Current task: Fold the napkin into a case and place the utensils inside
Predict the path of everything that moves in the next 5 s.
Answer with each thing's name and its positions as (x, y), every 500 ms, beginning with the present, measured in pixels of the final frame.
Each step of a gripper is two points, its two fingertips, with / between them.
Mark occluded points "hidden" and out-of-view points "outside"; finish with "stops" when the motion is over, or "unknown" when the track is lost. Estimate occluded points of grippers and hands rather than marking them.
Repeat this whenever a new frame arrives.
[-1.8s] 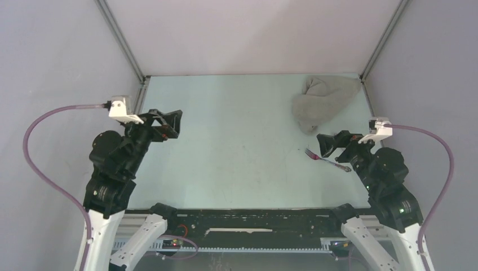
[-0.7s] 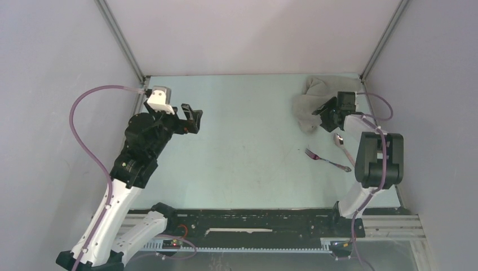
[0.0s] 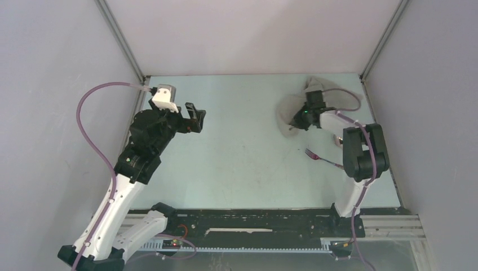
grey cloth napkin: (314, 103) (269, 147) (278, 138) (279, 137) (279, 137) (279, 136) (279, 135) (278, 133) (255, 127) (230, 122) (226, 133)
robot's left gripper: (182, 107)/(204, 110) (182, 114)/(203, 113) (227, 165)/(244, 168) (250, 157)/(265, 160) (256, 148)/(270, 153) (254, 150)/(267, 155) (254, 150)/(262, 153) (254, 147)/(255, 148) (206, 117)/(206, 117) (182, 119)/(182, 119) (190, 108)/(190, 108)
robot's right gripper: (290, 124)/(290, 124) (251, 174)/(251, 174) (275, 131)/(276, 131) (293, 134)/(300, 137) (283, 156)/(287, 161) (277, 154)/(279, 158) (276, 154)/(277, 158) (275, 157)/(275, 157) (271, 100)/(271, 100) (276, 77)/(276, 77) (275, 51)/(275, 51)

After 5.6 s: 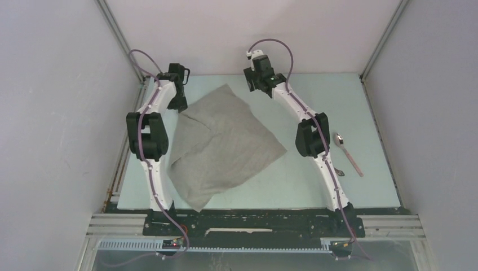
robot's left gripper: (164, 113)/(178, 111) (201, 115)/(215, 113) (206, 126)/(214, 125) (206, 131)/(211, 131) (200, 128)/(200, 128) (130, 131)/(147, 121) (160, 138)/(178, 129) (162, 133)/(175, 127) (114, 133)/(131, 124) (189, 155)/(209, 152) (195, 160)/(215, 156)
robot's right gripper: (252, 84)/(265, 79) (260, 114)/(272, 116) (261, 135)/(272, 139) (262, 135)/(272, 139) (260, 135)/(270, 139) (264, 140)/(276, 143) (267, 146)/(279, 148) (264, 144)/(274, 146) (264, 144)/(275, 145) (271, 145)/(284, 149) (279, 138)/(289, 145)

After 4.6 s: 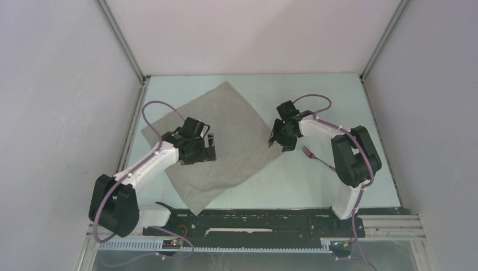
grey cloth napkin: (214, 144) (217, 143) (218, 142) (225, 139) stops
robot's left gripper: (194, 162)/(213, 158) (195, 160)/(214, 155) (195, 159)/(214, 154) (191, 151)/(210, 144) (168, 151)/(188, 140) (151, 151)/(171, 137) (147, 154)/(168, 140) (146, 155)/(167, 143) (146, 155)/(168, 144) (147, 157)/(169, 146) (145, 165)/(158, 153)
robot's right gripper: (271, 145)/(283, 150) (281, 134)/(290, 141) (269, 134)/(280, 140) (278, 116)/(288, 123) (244, 155)/(262, 158) (232, 201)/(246, 207) (225, 201)/(236, 209) (225, 200)/(235, 209) (226, 201)/(230, 206) (230, 200)/(230, 200) (229, 192)/(229, 192)

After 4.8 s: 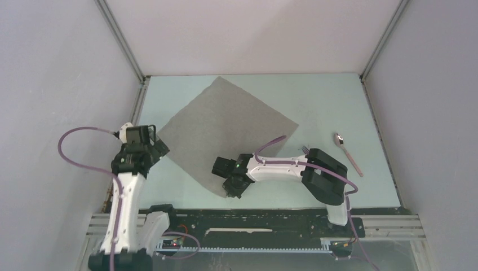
grey cloth napkin: (224, 137) (223, 136) (222, 136) (222, 136) (223, 134) (226, 133) (227, 133) (227, 133) (228, 133) (226, 132) (192, 134)
robot's left gripper: (144, 165)/(161, 150) (138, 145)/(154, 136) (144, 138)/(153, 135) (146, 140)/(156, 137) (148, 140)/(159, 136) (154, 151)/(162, 145) (154, 149)/(160, 143) (154, 147)/(160, 141) (157, 145)/(160, 142) (159, 141)/(159, 141) (122, 107)/(122, 107)
robot's right gripper: (230, 195)/(230, 195) (221, 192)/(221, 192) (223, 191)/(223, 191) (222, 189)/(222, 189) (228, 188)/(228, 188) (243, 188)/(243, 188) (246, 186)/(246, 186) (246, 185)/(246, 185) (250, 183)/(250, 183) (251, 181)/(251, 181) (251, 141)/(251, 141)

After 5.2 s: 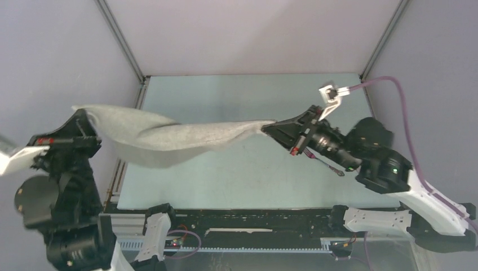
grey cloth napkin: (164, 136) (183, 122) (202, 107) (199, 115) (201, 126) (206, 135) stops
robot's left gripper: (81, 105)/(81, 105) (103, 78)/(103, 78) (122, 70)/(122, 70) (66, 92)/(66, 92) (99, 67)/(99, 67) (149, 88)/(149, 88) (151, 98)/(151, 98) (152, 141)/(152, 141) (151, 152)/(151, 152) (150, 157)/(150, 157) (150, 161)/(150, 161)
robot's right gripper: (261, 125)/(261, 125) (263, 81)/(263, 81) (259, 76)/(259, 76) (281, 75)/(281, 75) (274, 63)/(274, 63) (258, 84)/(258, 84) (254, 88)/(254, 88) (256, 134)/(256, 134) (256, 146)/(256, 146) stops

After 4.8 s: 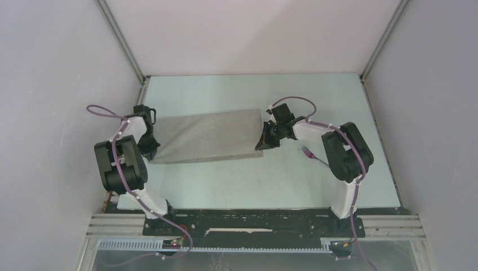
robot's left gripper: (150, 159)/(150, 159) (151, 163)/(151, 163) (149, 161)/(149, 161) (150, 162)/(150, 162) (150, 162)/(150, 162) (150, 162)/(150, 162) (149, 160)/(149, 160) (150, 158)/(150, 158) (149, 159)/(149, 159) (144, 159)/(148, 157) (148, 157)/(157, 152)

